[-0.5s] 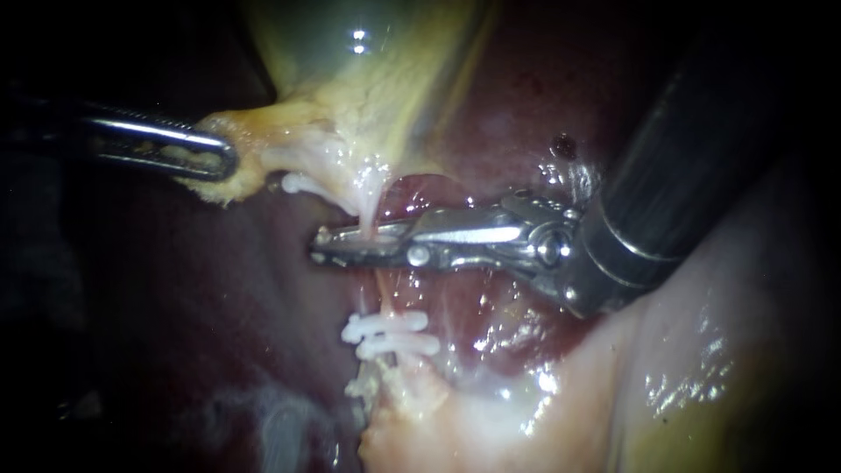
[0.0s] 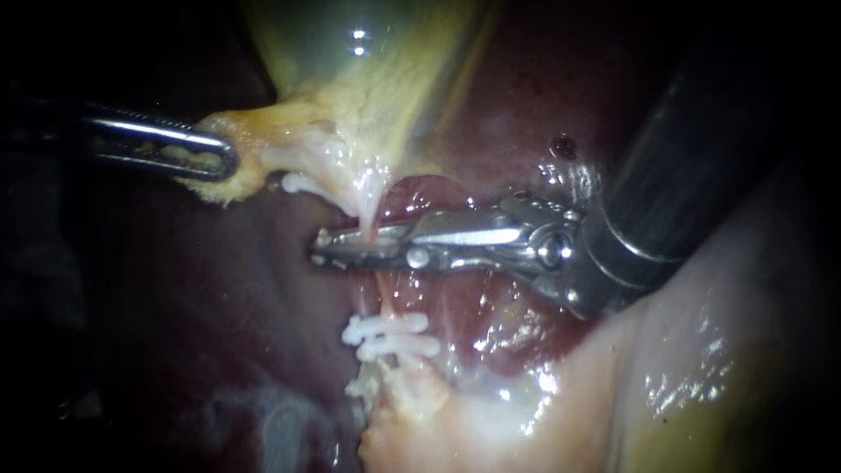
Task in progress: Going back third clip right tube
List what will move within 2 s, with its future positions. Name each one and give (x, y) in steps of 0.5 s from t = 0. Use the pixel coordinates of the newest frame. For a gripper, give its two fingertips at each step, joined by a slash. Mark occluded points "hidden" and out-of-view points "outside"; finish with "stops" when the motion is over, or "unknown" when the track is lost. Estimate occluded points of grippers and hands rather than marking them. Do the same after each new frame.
white surgical clip: (364, 246) (369, 235) (382, 234) stops
right gripper: (318, 238)/(313, 259) (338, 222)/(318, 279) (361, 212)/(347, 269) (434, 217)/(430, 297) (472, 224)/(475, 307)

